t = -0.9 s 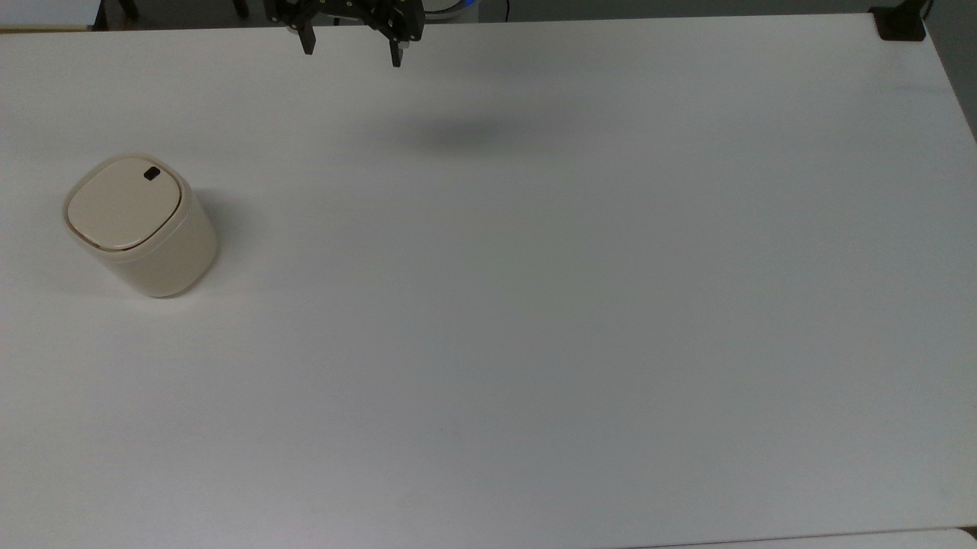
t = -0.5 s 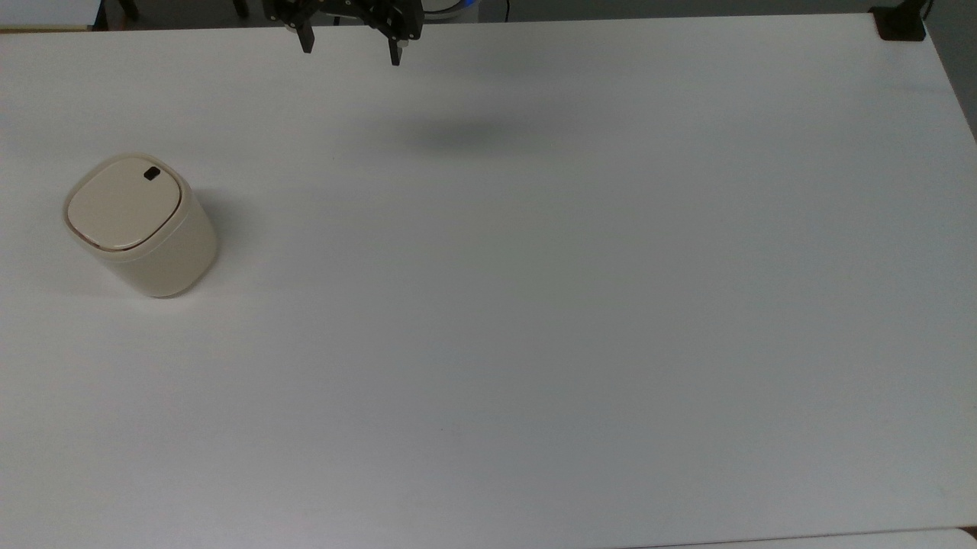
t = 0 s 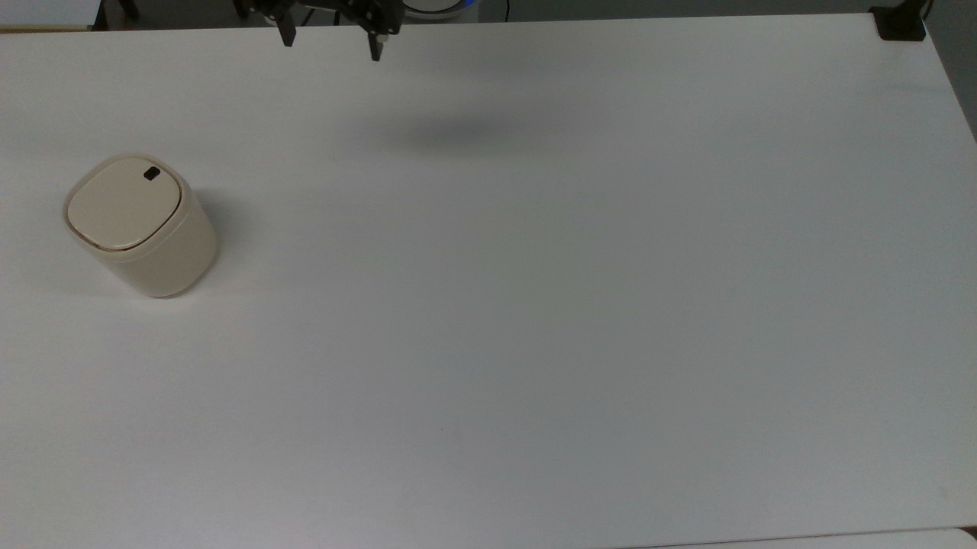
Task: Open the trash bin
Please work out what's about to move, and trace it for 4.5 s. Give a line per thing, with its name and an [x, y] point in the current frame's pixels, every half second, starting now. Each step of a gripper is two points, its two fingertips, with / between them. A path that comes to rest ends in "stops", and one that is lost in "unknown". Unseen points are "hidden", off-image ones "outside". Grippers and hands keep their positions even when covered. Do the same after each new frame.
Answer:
beige trash bin: [142, 226] [142, 226] [142, 226] [140, 227] [138, 227] [121, 219] [113, 212] stops
beige trash bin lid: [124, 203] [124, 203] [124, 203] [122, 205] [120, 206] [103, 198] [94, 190] [91, 186] [89, 184] [84, 180]
gripper: [297, 47]/[377, 62] [237, 79]/[256, 87] [172, 155]/[180, 160] [152, 198]/[155, 201] [151, 205]/[154, 208] [133, 197]/[134, 198] [123, 184]/[124, 185] [120, 160]/[120, 160] [119, 158]/[119, 158] [130, 136]/[133, 138]

